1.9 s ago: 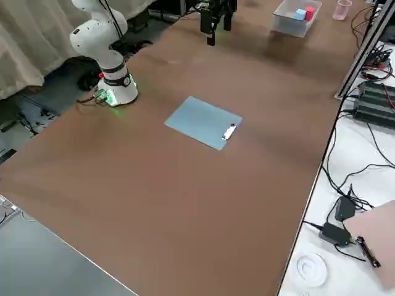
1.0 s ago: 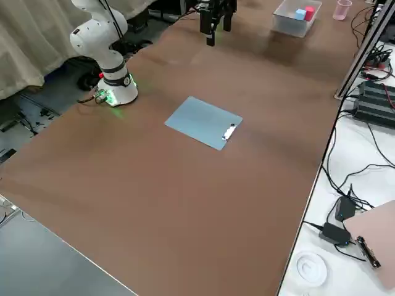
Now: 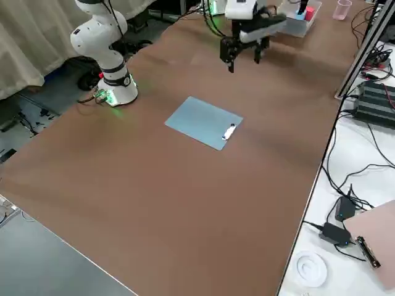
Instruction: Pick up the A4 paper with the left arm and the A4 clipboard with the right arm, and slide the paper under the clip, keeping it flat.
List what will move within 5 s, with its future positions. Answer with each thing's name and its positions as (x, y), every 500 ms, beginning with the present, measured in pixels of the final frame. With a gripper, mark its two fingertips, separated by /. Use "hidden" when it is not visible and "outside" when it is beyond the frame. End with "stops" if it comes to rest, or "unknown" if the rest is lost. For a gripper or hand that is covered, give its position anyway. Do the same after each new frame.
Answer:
white paper sheet: (294, 19) (294, 19) (294, 19) (294, 19) (294, 19) (294, 19) (294, 17) (294, 14) (295, 11) (296, 8) (297, 5)
robot's left gripper: (299, 14)/(301, 2) (287, 25)/(292, 13) (285, 25)/(289, 15) (285, 23)/(288, 17) (285, 21)/(288, 16) (286, 19)/(287, 17) (289, 9)/(289, 9) outside outside outside outside
robot's right gripper: (232, 70)/(255, 62) (233, 92)/(257, 88) (230, 104)/(252, 106) (229, 109)/(248, 113) (226, 122)/(244, 126) (223, 130)/(240, 134) (222, 130)/(238, 135) (221, 130)/(237, 135) (222, 130)/(236, 134) (225, 130)/(235, 133) (228, 130)/(234, 132)

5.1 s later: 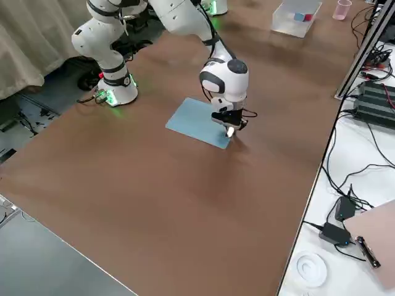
blue clipboard: (205, 123) (216, 102) (227, 80) (238, 63) (251, 59) (260, 57) (259, 60) (258, 62) (257, 65) (255, 67) (253, 69)
robot's right gripper: (228, 130)/(234, 132) (228, 124)/(234, 127) (239, 111)/(245, 114) (266, 84)/(266, 85) (278, 71)/(279, 71) (288, 73)/(289, 73) (284, 72)/(285, 72) (283, 73)/(284, 73) (282, 76)/(283, 76) (280, 76)/(286, 76) (276, 76)/(289, 76)

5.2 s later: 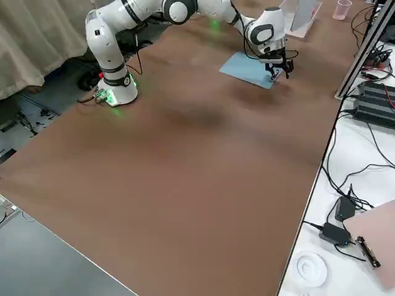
white paper sheet: (302, 9) (302, 9) (302, 16) (302, 24) (302, 33) (293, 40) (284, 47) (276, 52) (272, 54) (268, 55) (264, 57)
robot's left gripper: outside outside outside outside (302, 9)/(302, 9) (279, 31)/(279, 31) (283, 31)/(283, 32) (277, 33)/(277, 33) (274, 37)/(274, 37) (262, 40)/(262, 40) (256, 38)/(256, 38)
robot's right gripper: (274, 77)/(288, 78) (269, 73)/(283, 74) (270, 66)/(286, 65) (276, 63)/(293, 60) (254, 47)/(271, 38) (227, 37)/(242, 26) (222, 48)/(235, 35) (219, 54)/(232, 41) stops

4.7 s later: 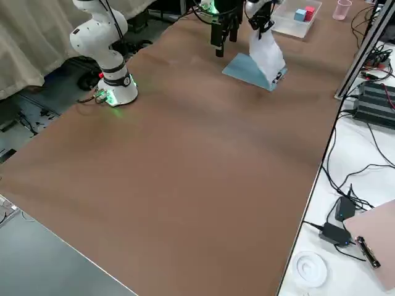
white paper sheet: (267, 56) (262, 58) (257, 60) (255, 62) (257, 63) (259, 64) (260, 65) (261, 66) (258, 66) (254, 65) (251, 65)
robot's left gripper: (260, 38)/(259, 38) (254, 40)/(254, 40) (249, 41)/(249, 41) (250, 44)/(249, 44) (254, 44)/(254, 44) (255, 44)/(255, 44) (257, 46)/(257, 46) (260, 46)/(259, 46) (258, 47)/(258, 46) (261, 47)/(254, 46) (270, 40)/(254, 37)
robot's right gripper: (220, 55)/(232, 42) (219, 56)/(232, 43) (217, 58)/(230, 44) stops

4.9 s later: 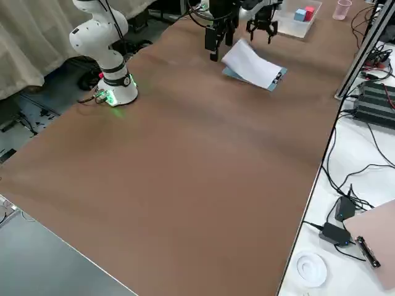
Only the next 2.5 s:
robot's left gripper: (268, 43)/(252, 40) (277, 24)/(261, 21) (299, 3)/outside outside outside outside

